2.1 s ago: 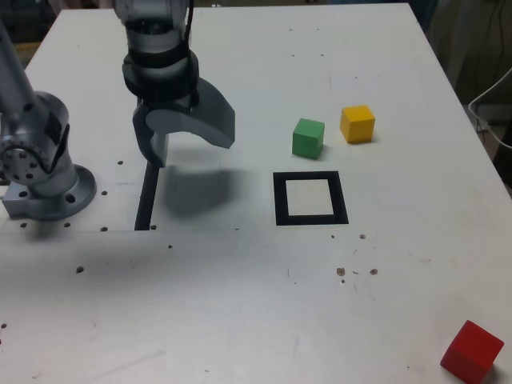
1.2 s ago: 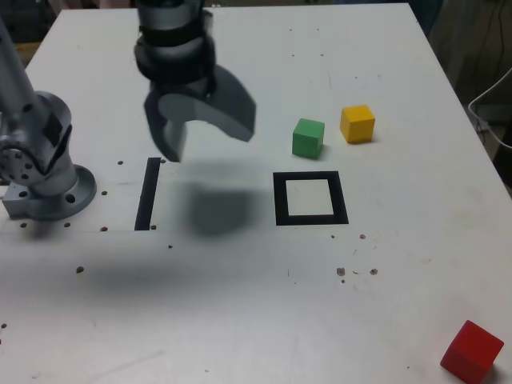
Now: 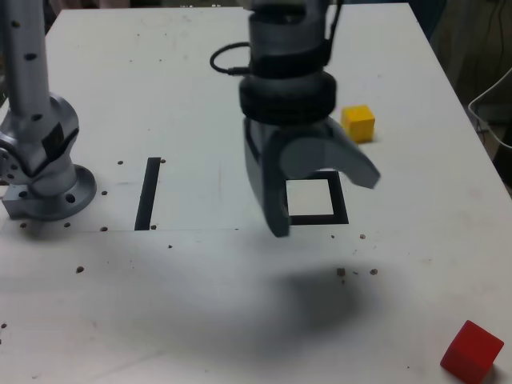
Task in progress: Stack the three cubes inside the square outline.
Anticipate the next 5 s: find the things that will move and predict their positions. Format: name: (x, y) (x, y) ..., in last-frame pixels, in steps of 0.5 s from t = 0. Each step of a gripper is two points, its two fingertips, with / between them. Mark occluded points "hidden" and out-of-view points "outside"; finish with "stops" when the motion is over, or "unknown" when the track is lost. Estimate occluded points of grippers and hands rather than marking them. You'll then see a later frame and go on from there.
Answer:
red cube: (472, 353) (472, 353) (472, 353) (472, 353) (472, 353) (471, 353) (470, 354) hidden hidden (401, 288) (314, 207)
gripper: (365, 208)/(283, 223) (425, 239)/(347, 265) (474, 263)/(396, 296) (507, 292)/(429, 330) (510, 328)/(437, 367) outside/(450, 380) (499, 354)/outside (478, 356)/(446, 379) (464, 355)/(453, 363) (393, 297)/(381, 302) (311, 209)/(298, 209)

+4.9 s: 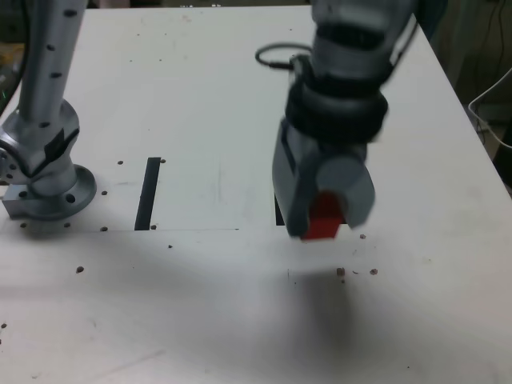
red cube: (321, 215) (289, 172) (304, 181) (308, 178) (311, 179) (312, 181) (309, 184) stops
gripper: (318, 224)/(305, 225) (287, 181)/(275, 181) (306, 189)/(294, 190) (309, 186)/(297, 187) (315, 188)/(301, 188) (318, 189)/(301, 189) (332, 193)/(296, 193) (354, 191)/(287, 190) (354, 182)/(285, 183) (334, 155)/(263, 152) (324, 146)/(255, 136)

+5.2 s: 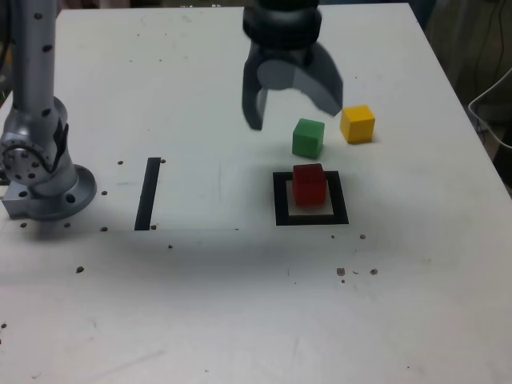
yellow cube: (358, 124) (358, 124) (358, 124) (358, 124) (358, 124) (358, 124) (358, 124) (358, 124) (354, 123) (357, 128) (365, 114)
gripper: (334, 129)/(264, 118) (333, 105)/(267, 89) (331, 101)/(270, 77) (357, 112)/(307, 78) (365, 134)/(323, 94) (383, 134)/(342, 96) (382, 133)/(343, 100) (373, 136)/(339, 106) (365, 131)/(344, 113) (361, 139)/(350, 131) (367, 132)/(358, 127)

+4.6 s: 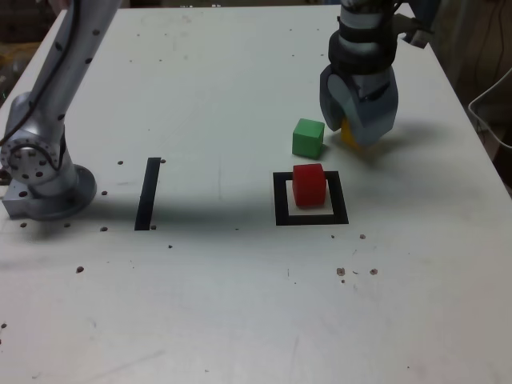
yellow cube: (358, 130) (366, 110) (341, 114) (315, 118) (309, 132) (308, 149) (306, 154) (306, 158) stops
gripper: (361, 139)/(352, 132) (370, 121)/(361, 115) (325, 104)/(314, 99) (314, 124)/(303, 121) (298, 148)/(287, 147) (307, 159)/(296, 158) (304, 162)/(291, 161) (304, 170)/(291, 169) (312, 173)/(293, 172) (322, 168)/(296, 166) (332, 169)/(295, 166)

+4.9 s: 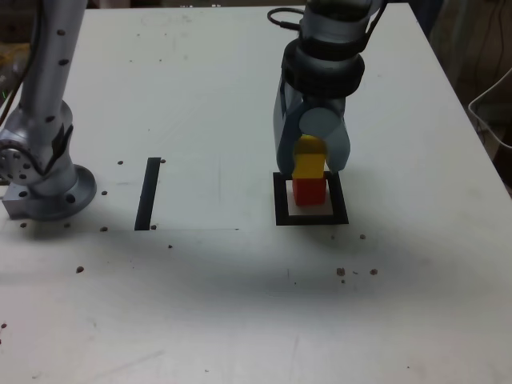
gripper: (328, 168)/(295, 166) (357, 172)/(287, 165) (359, 159)/(288, 154) (341, 146)/(269, 135) (335, 130)/(267, 113) (347, 132)/(284, 116) (353, 144)/(291, 129) (349, 154)/(290, 138) (328, 153)/(288, 142) (319, 152)/(295, 146) (314, 139)/(304, 137)

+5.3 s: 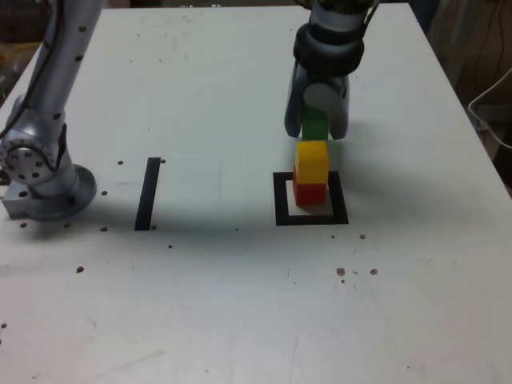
green cube: (315, 125) (315, 87) (313, 108) (306, 126) (310, 132) (312, 134) (308, 136) (308, 137) (312, 138) stops
gripper: (310, 130)/(304, 129) (306, 98)/(302, 97) (307, 122)/(303, 122) (295, 135)/(291, 135) (299, 141)/(294, 140) (308, 145)/(295, 144) (315, 152)/(288, 148) (330, 154)/(288, 148) (354, 156)/(295, 148) (353, 146)/(281, 136) (334, 130)/(254, 124)

